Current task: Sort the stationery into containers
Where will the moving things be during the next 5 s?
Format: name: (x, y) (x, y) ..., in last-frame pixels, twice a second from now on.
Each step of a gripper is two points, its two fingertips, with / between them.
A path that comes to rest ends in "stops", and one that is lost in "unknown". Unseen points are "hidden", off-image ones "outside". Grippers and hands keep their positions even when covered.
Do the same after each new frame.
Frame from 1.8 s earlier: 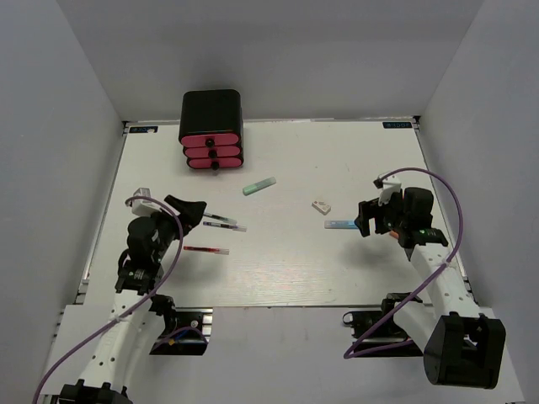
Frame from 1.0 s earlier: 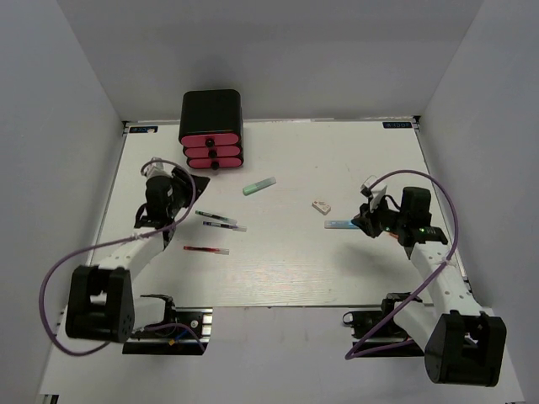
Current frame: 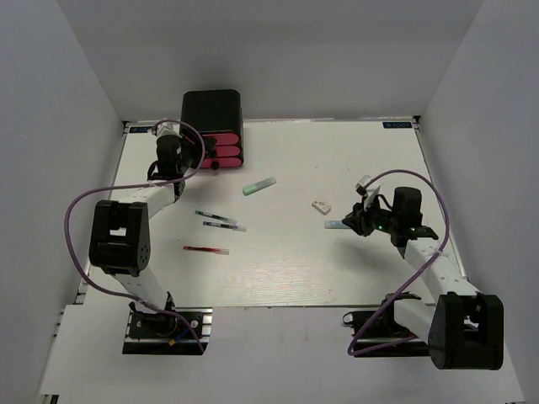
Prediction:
pink top drawer: (210, 139) (210, 139) (210, 146) (210, 149) (210, 149) (210, 150) (210, 151) (210, 154) stops
green highlighter: (259, 186) (259, 186) (259, 186) (259, 186) (259, 186) (259, 188) (265, 201) (250, 166) (211, 145) (209, 164) (210, 172)
robot's left gripper: (205, 149)/(214, 140) (206, 143)/(211, 138) (205, 162)/(211, 158) (201, 170)/(215, 159) (196, 184)/(211, 174) (190, 214)/(205, 202) (190, 224)/(205, 212) (193, 223)/(206, 211) (197, 209)/(210, 195) (198, 201)/(211, 187) (194, 196)/(209, 185)
robot's right gripper: (342, 220)/(345, 217) (342, 220)/(345, 217) (332, 216)/(338, 206) (304, 198)/(303, 183) (274, 187)/(272, 171) (262, 188)/(259, 176) (270, 201)/(268, 196) (259, 173)/(258, 167) (215, 147)/(215, 141) (204, 156)/(206, 146) (221, 150)/(221, 150)

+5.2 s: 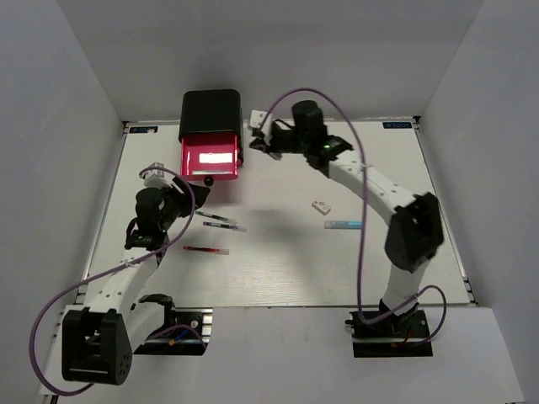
blue highlighter: (343, 225) (343, 225) (343, 225) (343, 223) (330, 213) (252, 158) (211, 152) (211, 166) stops
robot's left gripper: (198, 194)/(208, 188) (217, 209)/(228, 205) (244, 201)/(257, 202) (235, 213)/(250, 213) (219, 228)/(233, 220) (213, 234)/(226, 224) (209, 237)/(223, 226) (210, 237)/(224, 226) (213, 234)/(227, 224) (223, 232)/(238, 223) (225, 229)/(240, 221)
robot's right gripper: (249, 146)/(249, 146) (332, 227)/(337, 214) (345, 230)/(350, 217) (342, 229)/(344, 218) (332, 216)/(332, 211) (245, 163)/(245, 157) (208, 153)/(209, 145) (216, 148)/(218, 141) (329, 150)/(336, 144) (382, 226)/(397, 212) (397, 241)/(412, 229)

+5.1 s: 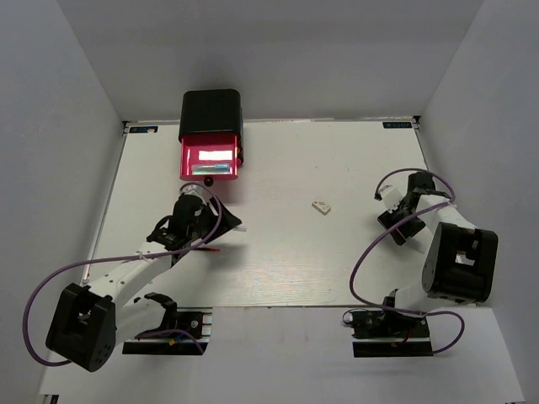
pink top drawer: (209, 156) (209, 156) (209, 156) (209, 156) (209, 156) (209, 156) (209, 156) (208, 155) (207, 152) (207, 147) (209, 139)
green highlighter: (210, 173) (210, 173) (210, 173) (210, 173) (210, 173) (210, 173) (210, 173) (209, 171) (207, 168) (208, 160) (210, 149)
blue highlighter: (211, 167) (211, 167) (211, 167) (211, 167) (211, 167) (211, 167) (211, 167) (209, 166) (208, 163) (208, 156) (211, 142)
orange highlighter: (408, 240) (407, 238) (366, 211) (280, 145) (226, 145) (213, 155) (206, 161) (205, 159) (203, 156) (203, 155) hidden
robot's left gripper: (225, 229)/(240, 221) (225, 233)/(240, 224) (219, 238)/(234, 229) (216, 238)/(229, 228) (212, 240)/(226, 230) (212, 240)/(226, 230) (208, 215)/(216, 210) (206, 190)/(211, 187) (204, 186)/(210, 181) (209, 179)/(216, 173) (208, 160)/(221, 147)
robot's right gripper: (398, 243)/(412, 231) (402, 239)/(409, 234) (367, 223)/(369, 219) (269, 144)/(270, 138) (206, 153)/(207, 146) (209, 152)/(214, 131) (254, 154)/(254, 154) (299, 193)/(299, 191) (305, 188)/(306, 187) (309, 190)/(310, 188) (311, 191)/(312, 190)

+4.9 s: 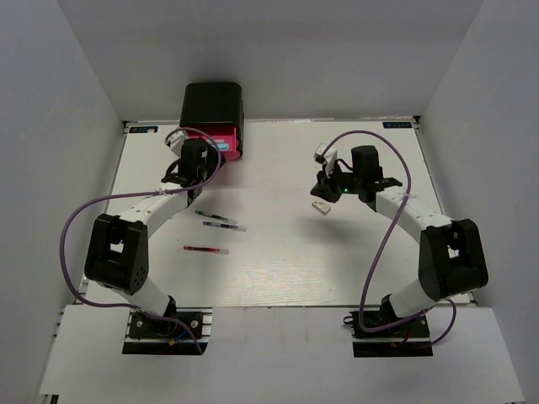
pink top drawer: (209, 141) (210, 135) (211, 131) stops
blue highlighter: (211, 145) (211, 132) hidden hidden hidden hidden hidden hidden hidden hidden hidden
robot's left gripper: (209, 166)/(221, 154) (208, 147)/(221, 133) (204, 135)/(215, 124) (207, 148)/(207, 148) (208, 144)/(208, 144) (202, 137)/(202, 137) (200, 134)/(202, 133) (203, 141)/(206, 138) (206, 151)/(214, 142) stops

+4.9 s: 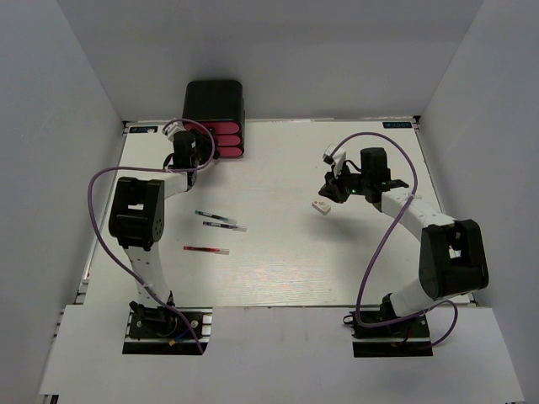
white eraser: (321, 206) (321, 206) (321, 206) (321, 206) (312, 197) (295, 181) (256, 155) (225, 140) (219, 131) (221, 135) (222, 138)
robot's left gripper: (208, 148)/(215, 141) (209, 146)/(214, 141) (207, 158)/(212, 153) (202, 168)/(214, 156) (189, 175)/(205, 163) (181, 210)/(195, 196) (180, 221)/(192, 206) (180, 224)/(192, 208) (181, 226)/(193, 211) stops
robot's right gripper: (319, 192)/(321, 190) (319, 193)/(320, 191) (318, 194)/(321, 190) (318, 204)/(324, 194) (321, 214)/(328, 205) (318, 210)/(322, 204) (260, 162)/(261, 154) (230, 145)/(233, 137) (223, 134)/(226, 126) (223, 138)/(226, 130) (223, 142)/(227, 131)

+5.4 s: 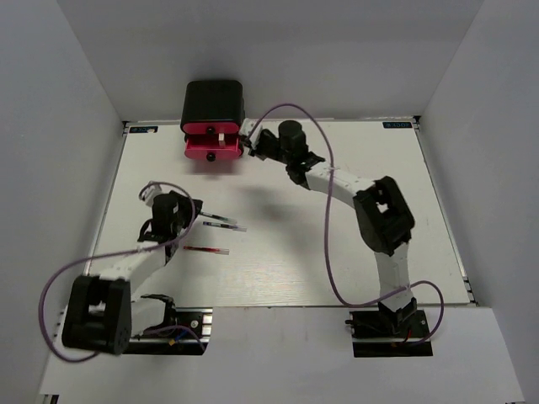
white eraser: (221, 139) (221, 139) (221, 139) (221, 139) (221, 140) (215, 143) (211, 146) (212, 144) hidden hidden hidden
robot's left gripper: (195, 207)/(200, 200) (206, 177)/(211, 170) (198, 192)/(208, 179) (192, 199)/(203, 185) (190, 202)/(201, 187) (189, 204)/(200, 190) (197, 198)/(201, 192) (210, 172)/(211, 170) (213, 156)/(214, 155) (214, 149)/(216, 147) (211, 167)/(220, 156)
robot's right gripper: (241, 139)/(241, 139) (249, 133)/(249, 133) (234, 140)/(234, 140) (225, 143)/(225, 143) (223, 141)/(223, 141) (218, 143)/(218, 143) (222, 146)/(222, 146) (260, 131)/(260, 131) (292, 153)/(292, 153) (300, 158)/(300, 158) (304, 161)/(304, 161)

